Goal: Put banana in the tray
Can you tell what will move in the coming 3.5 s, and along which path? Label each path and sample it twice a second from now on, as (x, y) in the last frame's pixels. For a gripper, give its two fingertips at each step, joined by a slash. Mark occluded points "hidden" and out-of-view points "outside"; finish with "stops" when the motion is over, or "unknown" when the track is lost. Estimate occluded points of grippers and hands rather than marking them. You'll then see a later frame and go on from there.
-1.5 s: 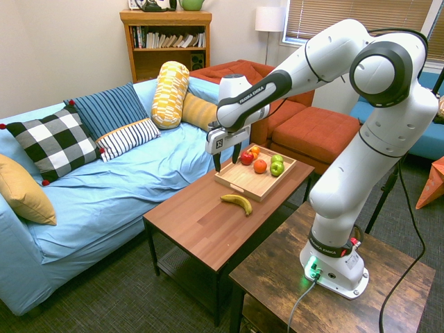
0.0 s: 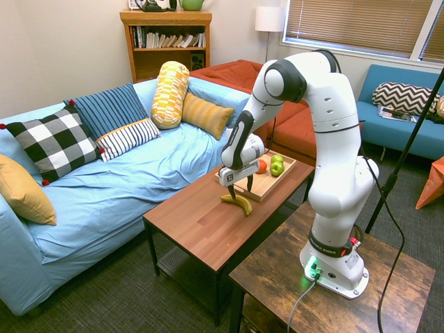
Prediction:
yellow banana: (239, 202) (239, 202) (239, 202) (237, 198) (237, 178) (254, 170) (254, 175) (254, 178)
robot gripper: (234, 199)/(249, 191) (234, 205)/(249, 198) (234, 207)/(246, 200) (234, 201)/(242, 196) (236, 180)/(242, 176) (252, 172)/(258, 168) (253, 177)/(259, 173) (253, 180)/(259, 176)

